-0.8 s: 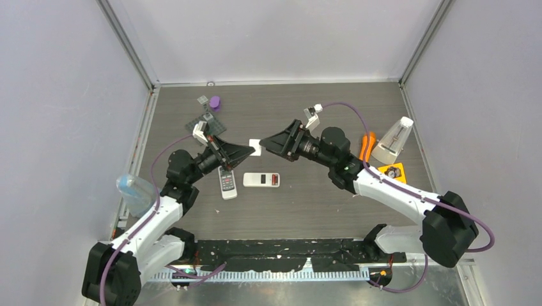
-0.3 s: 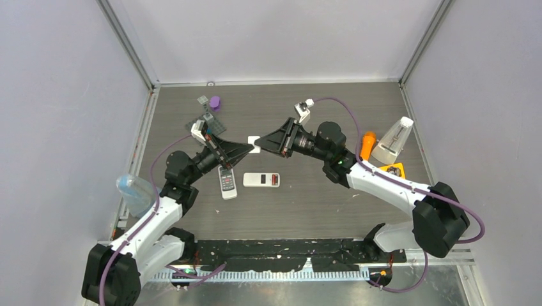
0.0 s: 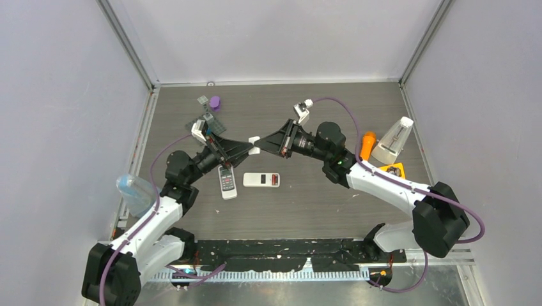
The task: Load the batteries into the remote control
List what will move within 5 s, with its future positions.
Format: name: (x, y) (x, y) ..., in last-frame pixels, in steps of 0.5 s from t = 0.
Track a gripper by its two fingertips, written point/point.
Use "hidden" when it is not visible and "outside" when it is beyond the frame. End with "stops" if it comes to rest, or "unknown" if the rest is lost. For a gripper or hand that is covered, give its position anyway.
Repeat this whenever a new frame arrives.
white battery cover: (254, 145) (267, 164) (276, 177) stops
robot's left gripper: (253, 147)/(252, 143) (245, 167)/(251, 161) (240, 183)/(249, 176) (240, 188)/(249, 181) (242, 188)/(250, 182) (242, 188)/(250, 182) (242, 188)/(250, 182) (240, 187)/(249, 181) (239, 186)/(249, 179) (239, 182)/(249, 176) (241, 181)/(250, 176)
robot's right gripper: (256, 143)/(256, 144) (275, 162)/(276, 163) (276, 175)/(277, 175) (273, 175)/(274, 176) (273, 175)/(273, 176) (273, 176)/(275, 177) (272, 175)/(277, 177) (275, 176)/(281, 179) stops

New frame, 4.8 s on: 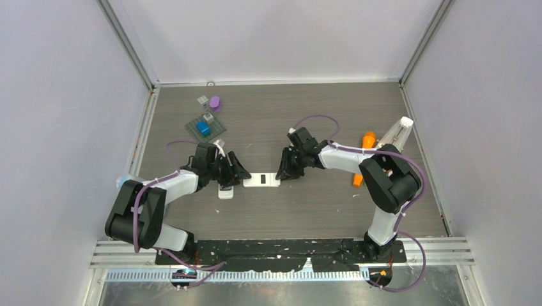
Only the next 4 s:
white battery cover: (274, 180) (274, 180) (274, 180) (274, 180) (274, 180) (274, 181) (274, 182) (265, 186) (263, 186)
robot's left gripper: (240, 181)/(250, 175) (245, 181)/(250, 178) (246, 181)/(249, 179) (245, 180)/(249, 178) (233, 152)/(248, 149) (202, 153)/(222, 145) (194, 161)/(216, 152) (189, 166)/(211, 156) (178, 170)/(203, 162)
robot's right gripper: (277, 178)/(281, 179) (277, 179)/(280, 180) (276, 179)/(279, 180) (276, 179)/(280, 180) (265, 162)/(283, 158) (257, 182)/(268, 165) (258, 181)/(266, 169) (250, 178)/(263, 171) (262, 156)/(285, 150)

